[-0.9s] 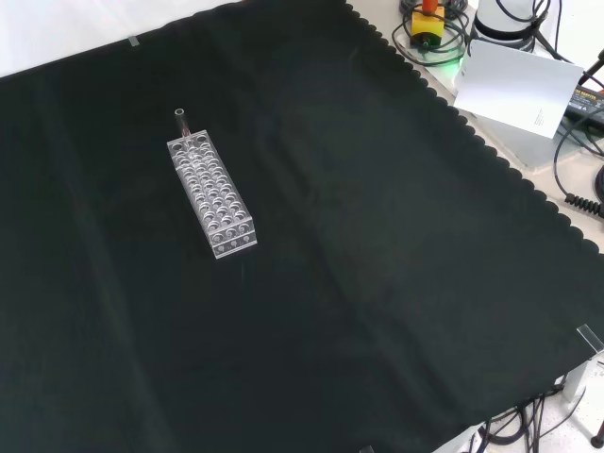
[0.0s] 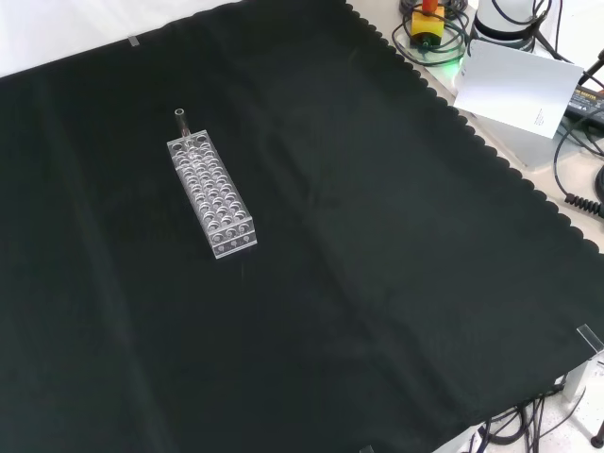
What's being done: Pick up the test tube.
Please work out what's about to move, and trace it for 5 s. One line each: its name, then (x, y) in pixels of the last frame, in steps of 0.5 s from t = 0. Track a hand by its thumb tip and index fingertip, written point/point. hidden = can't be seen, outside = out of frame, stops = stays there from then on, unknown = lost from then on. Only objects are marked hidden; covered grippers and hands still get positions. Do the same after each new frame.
white and black robot hand: outside outside outside outside (225, 55)/(155, 52) (203, 88)/(140, 88) (194, 97)/(137, 98) (196, 99)/(146, 101) (196, 107)/(150, 110) (193, 113)/(152, 117) (192, 123)/(156, 127)

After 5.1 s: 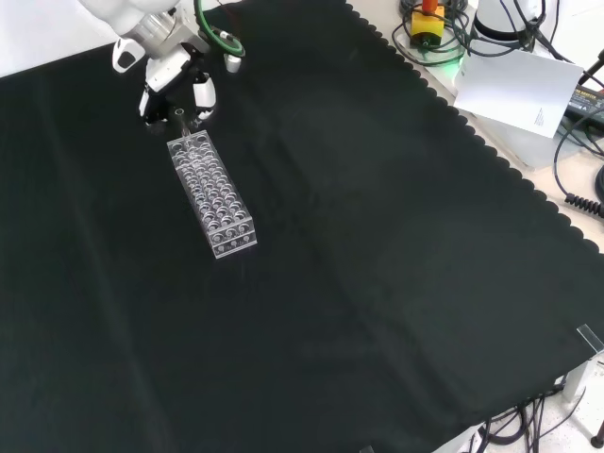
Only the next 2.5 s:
clear test tube: (188, 142) (192, 143) (187, 136) (183, 130) (178, 124) (166, 102)
white and black robot hand: (192, 126)/(158, 129) (195, 129)/(174, 131) (191, 123)/(169, 125) (186, 117)/(164, 119) (181, 111)/(160, 112) (171, 89)/(146, 89)

